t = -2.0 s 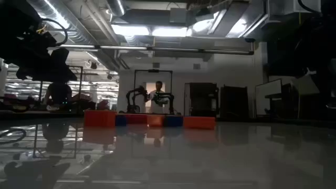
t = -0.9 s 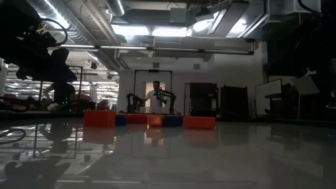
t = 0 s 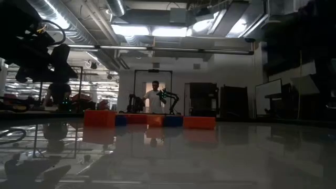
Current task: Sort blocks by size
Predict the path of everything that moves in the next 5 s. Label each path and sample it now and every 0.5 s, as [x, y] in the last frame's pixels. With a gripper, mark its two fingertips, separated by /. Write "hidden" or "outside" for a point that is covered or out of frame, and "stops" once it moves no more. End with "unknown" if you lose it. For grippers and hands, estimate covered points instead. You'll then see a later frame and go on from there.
red block: hidden hidden hidden hidden hidden hidden hidden [183, 53] [202, 37] [242, 6] hidden
robot's left gripper: [68, 79]/[78, 75] [69, 76]/[79, 73] [70, 79]/[80, 75] [70, 82]/[80, 77] [70, 82]/[80, 77] [70, 82]/[80, 77] [70, 82]/[80, 77] [85, 71]/[92, 65] [98, 55]/[103, 48] [108, 65]/[113, 58] [114, 57]/[119, 49]
robot's right gripper: [265, 30]/[262, 43] [235, 32]/[239, 41] [187, 64]/[195, 68] [173, 88]/[183, 91] [172, 105]/[183, 107] [171, 117]/[183, 118] [171, 116]/[177, 117] [165, 65]/[168, 71] [200, 31]/[202, 40] [250, 0]/[244, 15] outside

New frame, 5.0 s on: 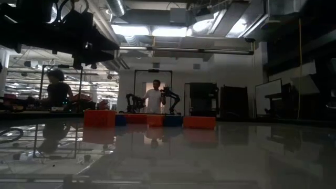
long orange block: hidden hidden hidden hidden hidden hidden [129, 105] [144, 63] [155, 20] [156, 12] [155, 10]
robot's left gripper: [114, 57]/[119, 49] [116, 73]/[122, 69] [132, 85]/[137, 85] [124, 97]/[127, 98] [121, 111]/[123, 113] [121, 121]/[124, 123] [124, 112]/[126, 112] [148, 65]/[147, 57] [160, 25]/[156, 15] [162, 12]/[157, 0] [161, 16]/[157, 4]
robot's right gripper: outside outside outside outside outside outside/[325, 8] [244, 11]/[234, 17] [214, 11]/[206, 9] outside outside [157, 2]/outside

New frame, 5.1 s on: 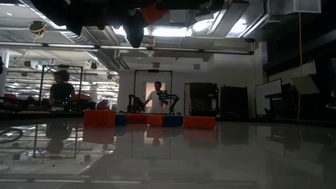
long orange block: [155, 10] [183, 16] [210, 23] hidden hidden hidden hidden hidden hidden hidden hidden
robot's left gripper: [161, 15]/[157, 4] [162, 25]/[158, 12] [158, 52]/[155, 42] [145, 74]/[140, 67] [143, 76]/[139, 68] [127, 92]/[121, 87] [112, 102]/[103, 98] [111, 103]/[104, 99] [112, 102]/[103, 99] [112, 102]/[101, 100] [103, 110]/[89, 109]
robot's right gripper: [157, 2]/[154, 0] [164, 13]/[161, 11] [205, 23]/[200, 25] outside outside outside outside outside outside outside outside

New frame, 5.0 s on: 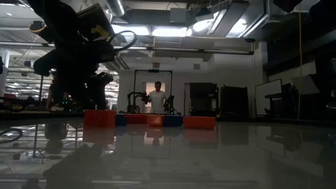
large orange block: [100, 119] [100, 119] [123, 96] [152, 67] [165, 53] [167, 48] [167, 49] [171, 41] [172, 40] [211, 27] hidden
robot's left gripper: [103, 110]/[89, 109] [100, 124]/[87, 125] [105, 120]/[101, 120] [155, 75]/[154, 73] [165, 58]/[164, 56] [165, 58]/[163, 55] [164, 60]/[162, 57] [168, 51]/[166, 48] [168, 50]/[166, 46] [163, 65]/[159, 61] [150, 86]/[149, 84]
robot's right gripper: outside outside [254, 38]/[248, 46] [203, 34]/[203, 39] [187, 28]/[187, 34] [178, 39]/[179, 43] [181, 37]/[181, 44] [170, 32]/[173, 42] [171, 33]/[172, 37] [216, 20]/[216, 26] outside

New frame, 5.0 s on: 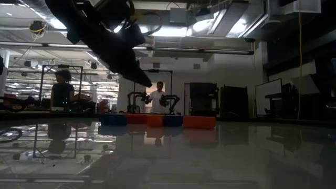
small blue block: [107, 120] [107, 120] [107, 120] [107, 120] [107, 120] [103, 118] [100, 117] [78, 92] [50, 57] [22, 23] hidden
robot's left gripper: [150, 86]/[149, 84] [140, 96]/[138, 94] [134, 100]/[134, 98] [113, 110]/[114, 112] [108, 112]/[109, 114] [102, 113]/[103, 116] [100, 115]/[100, 117] [99, 115]/[98, 116] [86, 71]/[85, 68] outside outside
robot's right gripper: outside outside outside outside outside outside/[245, 14] [197, 3]/[196, 14] [185, 0]/[184, 10] [179, 23]/[177, 28] [182, 56]/[181, 61] [184, 73]/[183, 78]

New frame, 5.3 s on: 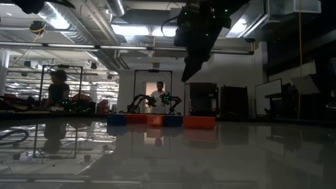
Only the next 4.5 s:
small blue block: [117, 121] [117, 121] [117, 121] [117, 121] [117, 121] [118, 121] [115, 104] [82, 49] hidden hidden
robot's left gripper: outside outside [102, 47]/[107, 39] [117, 82]/[124, 79] [116, 110]/[121, 111] [113, 122]/[118, 125] [113, 111]/[115, 109] [85, 58]/[85, 46] outside outside
robot's right gripper: [184, 73]/[184, 78] [180, 67]/[179, 71] [197, 58]/[195, 64] [207, 42]/[203, 51] [203, 31]/[202, 38] [208, 35]/[205, 43] [204, 74]/[205, 79] [204, 108]/[207, 107] [201, 118]/[205, 115] [201, 118]/[205, 114]

